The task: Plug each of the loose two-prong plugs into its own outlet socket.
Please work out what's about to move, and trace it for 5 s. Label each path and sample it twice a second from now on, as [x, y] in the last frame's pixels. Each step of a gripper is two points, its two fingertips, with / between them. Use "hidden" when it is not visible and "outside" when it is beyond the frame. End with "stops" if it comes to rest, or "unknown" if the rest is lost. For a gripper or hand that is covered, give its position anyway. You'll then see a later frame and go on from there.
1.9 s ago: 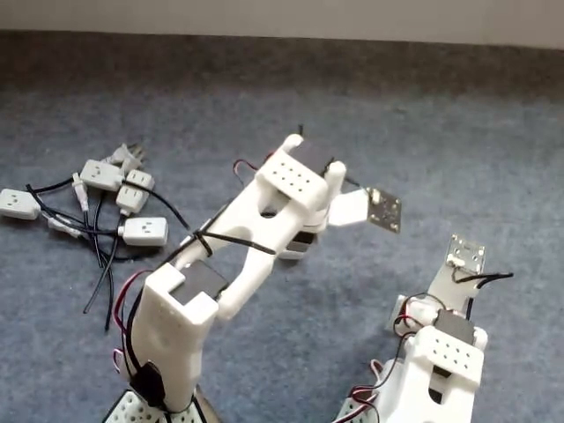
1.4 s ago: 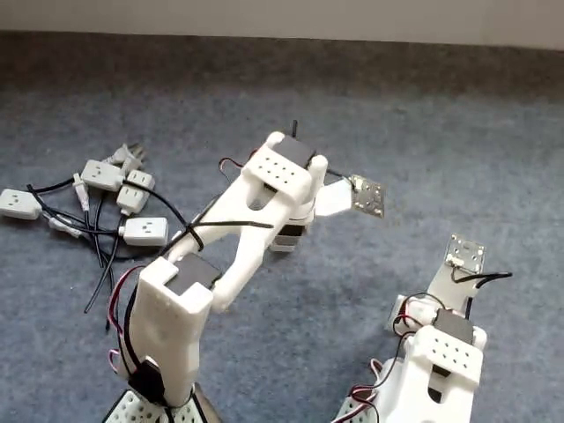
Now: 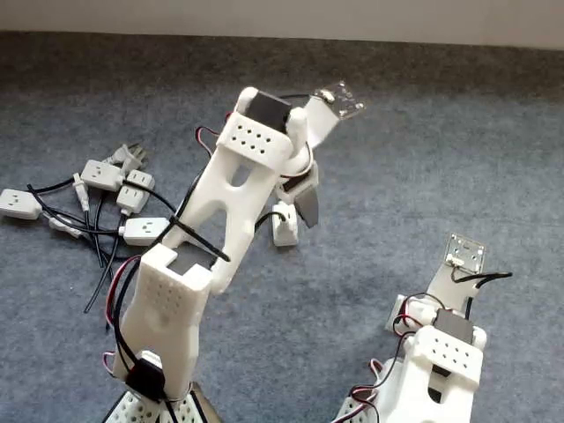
white outlet socket with curved black cord: [285, 225] [286, 225] [288, 225] [290, 226] hidden hidden hidden hidden [286, 131] stops
white two-prong plug with black cord: [281, 219] [283, 218] [285, 218] [286, 218] hidden hidden hidden hidden [267, 157] stops
left gripper: [280, 203]/[311, 228] [283, 206]/[308, 226] [285, 209]/[306, 223] [287, 211]/[303, 220] [266, 165]/[283, 171] [246, 119]/[263, 121] [174, 122]/[199, 122] [91, 139]/[124, 136] [7, 155]/[49, 150] [7, 205]/[41, 204] [10, 209]/[29, 195]

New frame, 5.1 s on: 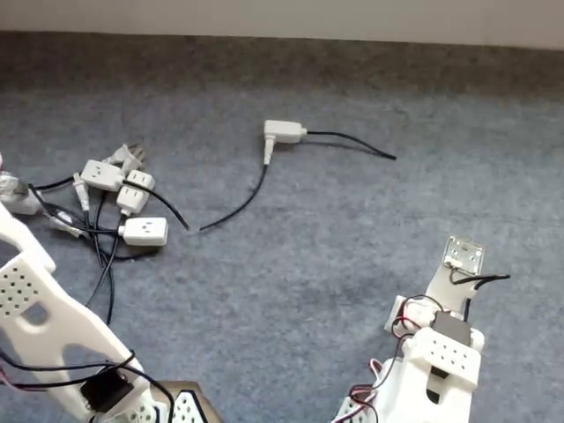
white outlet socket with straight black cord: [21, 203] [25, 196] [11, 194] hidden hidden [194, 95] [268, 198] [282, 252] [286, 266] [296, 274] [297, 273]
white two-prong plug with black cord: [83, 198] [83, 198] [81, 197] [71, 197] [71, 197] hidden [71, 197] stops
left gripper: [11, 210]/[26, 192] [16, 204]/[34, 187] [5, 203]/[19, 183] outside outside [172, 88]/[203, 106] [251, 191]/[274, 210] [270, 243]/[290, 262] [275, 256]/[295, 275] [285, 262]/[305, 282] [288, 252]/[309, 271]

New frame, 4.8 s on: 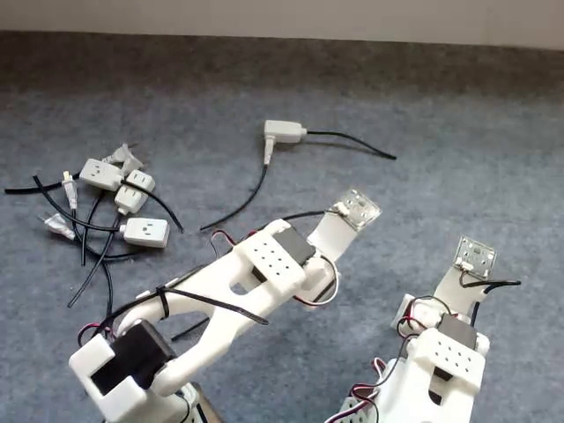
white outlet socket with straight black cord: [304, 280] [287, 262] [294, 274] [301, 286] [303, 286] [300, 278] [299, 276] [299, 258] [301, 237] [302, 215] [302, 213]
left gripper: [293, 267]/[312, 287] [282, 229]/[305, 247] [286, 249]/[306, 266] [291, 269]/[308, 285] [291, 272]/[309, 290] [289, 264]/[310, 285] [289, 266]/[309, 285] [290, 248]/[310, 266] [292, 226]/[312, 244] [294, 204]/[315, 222] [292, 200]/[315, 219]

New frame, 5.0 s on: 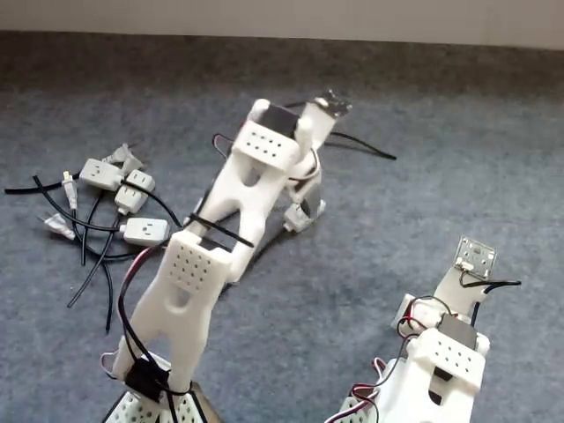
left gripper: [292, 200]/[315, 219] [183, 148]/[222, 167] [131, 163]/[171, 171] [79, 177]/[119, 175] [58, 186]/[99, 179] [57, 188]/[97, 182] [52, 188]/[90, 183] [48, 188]/[83, 184] [57, 191]/[87, 188] [62, 192]/[88, 191] [66, 193]/[88, 191]

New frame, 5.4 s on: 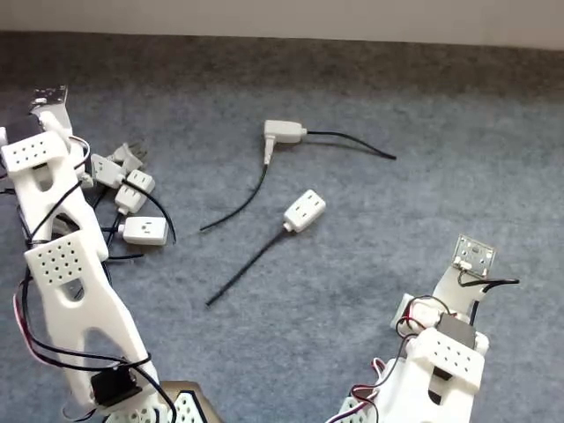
white two-prong plug with black cord: hidden hidden hidden hidden [225, 225] [250, 219] [281, 212] [284, 211] [279, 211] hidden hidden
left gripper: [76, 191]/[90, 189] [71, 159]/[84, 158] [60, 108]/[74, 106] [138, 152]/[151, 155] [215, 196]/[228, 204] [251, 204]/[266, 213] [277, 204]/[295, 212] [278, 204]/[298, 210] [273, 203]/[294, 208] stops
right gripper: [417, 327]/[426, 330] [417, 327]/[426, 330] [417, 327]/[426, 330] [417, 327]/[426, 330] [417, 327]/[426, 330] [420, 318]/[429, 321] [424, 307]/[433, 310] [385, 262]/[393, 263] [335, 209]/[343, 207] [291, 192]/[298, 188] [250, 199]/[257, 194]

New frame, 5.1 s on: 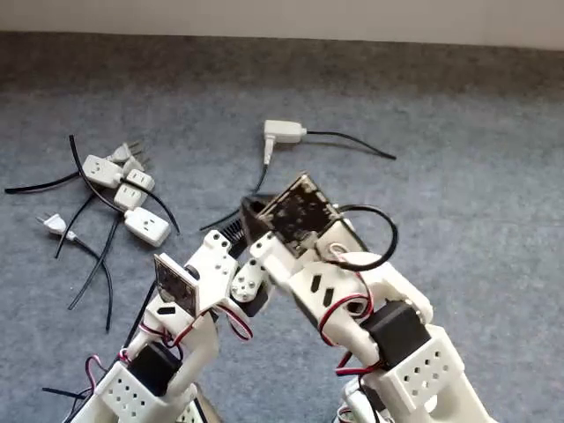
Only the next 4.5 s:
white two-prong plug with black cord: hidden [282, 221] [282, 208] [277, 206] [272, 206] [285, 192] [298, 179] [307, 187] [311, 194] [313, 192]
left gripper: [270, 204]/[291, 208] [284, 205]/[297, 214] [278, 202]/[292, 209] [273, 200]/[288, 205] [271, 193]/[286, 198] [282, 184]/[294, 188] [290, 181]/[302, 179] [299, 191]/[310, 184] [304, 199]/[314, 190] [306, 197]/[316, 188]
right gripper: [241, 200]/[248, 196] [297, 176]/[304, 172] [347, 177]/[355, 174] [412, 199]/[421, 198] [426, 286]/[434, 288] [413, 313]/[422, 316] [410, 315]/[418, 318] stops

